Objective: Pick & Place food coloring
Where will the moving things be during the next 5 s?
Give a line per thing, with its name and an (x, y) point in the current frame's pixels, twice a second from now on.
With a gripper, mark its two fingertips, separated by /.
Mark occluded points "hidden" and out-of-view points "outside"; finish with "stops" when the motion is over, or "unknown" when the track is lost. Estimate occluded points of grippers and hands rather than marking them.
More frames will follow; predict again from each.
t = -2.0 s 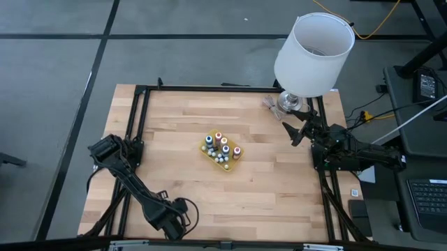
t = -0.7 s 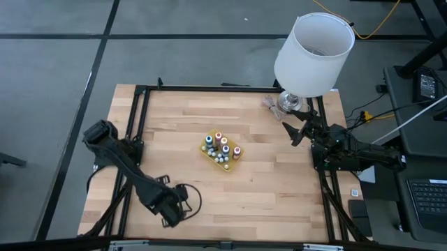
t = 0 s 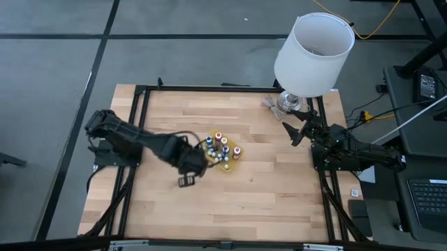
robot's left gripper: (189, 163)/(190, 166) (207, 151)/(208, 153) (214, 149)/(215, 151) (217, 147)/(218, 150) (219, 148)/(220, 150) (217, 150)/(218, 152) (219, 150)/(220, 152) (220, 149)/(221, 152) (219, 147)/(221, 154) (219, 146)/(221, 159) (208, 160)/(206, 176)

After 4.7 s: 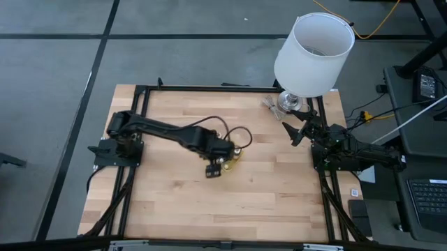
robot's left gripper: (217, 150)/(219, 164) (200, 163)/(196, 179) (188, 163)/(184, 178) (182, 150)/(179, 164) (179, 139)/(179, 152) (179, 136)/(180, 150) (175, 127)/(178, 141) (168, 114)/(175, 126) stops

